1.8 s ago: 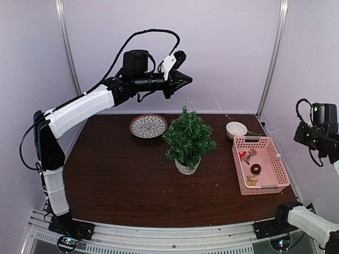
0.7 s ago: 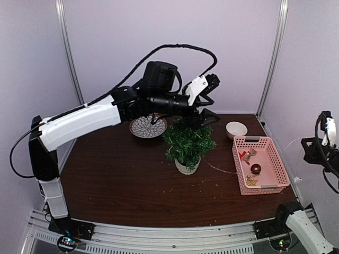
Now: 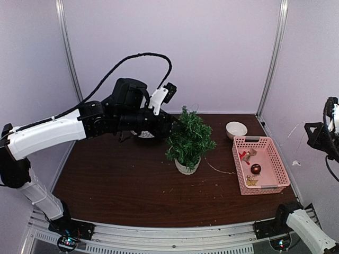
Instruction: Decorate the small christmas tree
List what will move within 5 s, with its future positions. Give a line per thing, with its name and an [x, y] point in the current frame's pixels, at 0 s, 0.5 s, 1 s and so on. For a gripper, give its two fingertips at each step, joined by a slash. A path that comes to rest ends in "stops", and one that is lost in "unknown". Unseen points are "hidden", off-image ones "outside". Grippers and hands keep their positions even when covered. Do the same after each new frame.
string of fairy lights: [237, 161] [236, 159] [235, 156] [236, 159] [238, 162] [238, 163] [238, 164] [234, 172] [235, 170] [237, 165] [235, 168]
robot's left gripper: [173, 120]/[182, 125] [186, 120]/[195, 123] [196, 112]/[196, 112] [211, 122]/[211, 122] [206, 139]/[206, 139] [202, 143]/[203, 143] [196, 146]/[196, 146] [195, 149]/[195, 149] [193, 148]/[195, 150] [185, 138]/[192, 148] [172, 142]/[185, 161]
robot's right gripper: [305, 125]/[305, 125] [302, 123]/[303, 123] [301, 123]/[302, 123] [300, 124]/[300, 124] [298, 126]/[298, 127] [298, 130]/[298, 130] [298, 132]/[298, 132] [298, 132]/[298, 132] stops

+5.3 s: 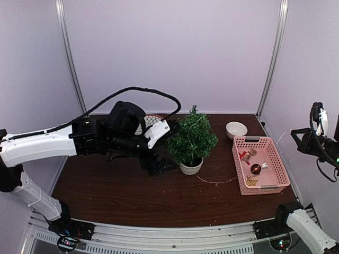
string of fairy lights: [234, 170] [233, 172] [233, 170] [231, 169] [223, 157] [215, 144] [207, 131] [192, 121] [185, 121] stops
robot's left gripper: [166, 144]/[177, 166] [197, 152]/[199, 168] [209, 168]/[209, 186] [209, 178]/[208, 193] [197, 196]/[197, 196] [194, 185]/[194, 185] [183, 175]/[183, 175] [180, 171]/[180, 171] [178, 171]/[178, 171] [170, 158]/[170, 158] [182, 151]/[182, 151]
robot's right gripper: [291, 132]/[291, 132] [285, 132]/[285, 132] [283, 133]/[283, 133] [283, 134]/[284, 134] [282, 127]/[282, 127] [254, 100]/[254, 100] [233, 81]/[233, 81] [205, 68]/[205, 68] [192, 77]/[192, 77] [196, 59]/[196, 59] [200, 62]/[200, 62]

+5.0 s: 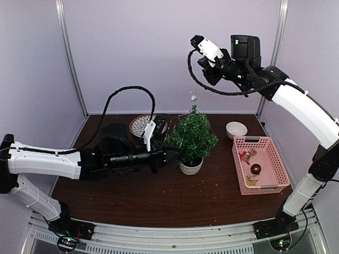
string of fairy lights: [184, 122] [201, 132] [218, 142] [225, 151] [224, 153] [221, 153] [218, 150] [218, 147] [217, 145] [219, 145] [219, 147]
robot's left gripper: [182, 151]/[182, 151] [194, 164]/[194, 164] [202, 183]/[202, 183] [215, 193]/[215, 193] [215, 197]/[215, 197] [204, 196]/[204, 196] [194, 193]/[194, 193] [184, 191]/[187, 197] [180, 180]/[186, 191] [201, 165]/[205, 173] [197, 118]/[202, 127]
robot's right gripper: [200, 62]/[200, 62] [228, 53]/[228, 53] [249, 78]/[249, 78] [261, 94]/[261, 94] [258, 107]/[258, 106] [253, 114]/[254, 114] [250, 105]/[250, 105] [241, 100]/[241, 99] [245, 99]/[245, 98] [248, 101]/[248, 101] [248, 107]/[248, 107]

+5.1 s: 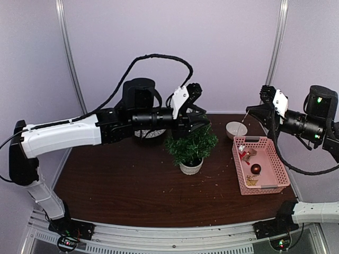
string of fairy lights: [219, 147] [217, 148] [216, 147] [216, 149] [215, 148] [215, 150] [214, 148] [213, 146] [207, 140] [205, 134] [204, 131]
robot's left gripper: [205, 113]/[208, 122] [239, 129]/[240, 139] [241, 126]/[243, 134] [235, 129]/[238, 138] [238, 127]/[240, 132] [240, 129]/[243, 139] [239, 127]/[241, 133] [239, 127]/[239, 127] [226, 112]/[226, 112] [213, 97]/[213, 97] [215, 98]/[215, 98]
robot's right gripper: [247, 110]/[247, 110] [241, 115]/[241, 115] [238, 115]/[238, 114] [237, 115]/[237, 115] [236, 114]/[236, 114] [236, 114]/[236, 114] [236, 115]/[236, 114] [234, 115]/[234, 115] [234, 126]/[241, 106] [228, 143]/[235, 126] [215, 147]/[221, 133]

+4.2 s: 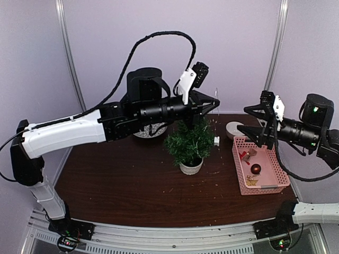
string of fairy lights: [205, 136] [204, 133] [204, 130] [205, 125] [206, 120] [208, 115] [207, 118] [199, 123] [190, 109] [186, 117] [183, 124]
robot's left gripper: [218, 103]/[218, 103] [214, 97]/[214, 97] [216, 95]/[216, 95] [221, 88]/[221, 88] [222, 82]/[222, 82] [224, 73]/[224, 73] [219, 66]/[219, 66] [187, 84]/[187, 84] [167, 79]/[167, 79] [146, 97]/[146, 97] [143, 102]/[143, 102]
robot's right gripper: [237, 127]/[243, 110] [220, 150]/[227, 134] [212, 148]/[218, 134] [205, 147]/[211, 136] [203, 145]/[209, 137] [203, 148]/[209, 140] [206, 146]/[206, 145] [216, 150]/[216, 149] [216, 146]/[217, 146] [206, 150]/[206, 150] [202, 147]/[202, 146]

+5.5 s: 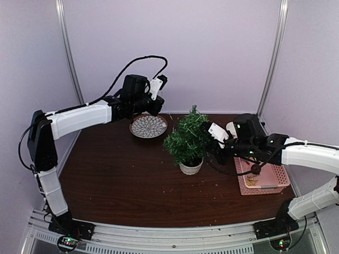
string of fairy lights: [181, 129] [184, 122] [187, 126] [189, 130] [192, 132] [194, 132] stops
robot's left gripper: [162, 101]/[162, 101] [190, 84]/[190, 84] [207, 92]/[207, 92] [204, 107]/[204, 108] [193, 91]/[197, 98] [179, 102]/[184, 110] [175, 108]/[181, 120] [180, 118]/[184, 131] [183, 133]/[189, 141] [183, 138]/[188, 145] [186, 141]/[191, 147]
robot's right gripper: [203, 148]/[204, 148] [203, 147]/[203, 146] [202, 147]/[202, 147] [202, 148]/[203, 148] [202, 149]/[203, 148] [202, 153]/[207, 144] [205, 158]/[214, 142] [211, 158]/[218, 146] [205, 152]/[210, 143] [195, 150]/[199, 142] [190, 150]/[193, 145]

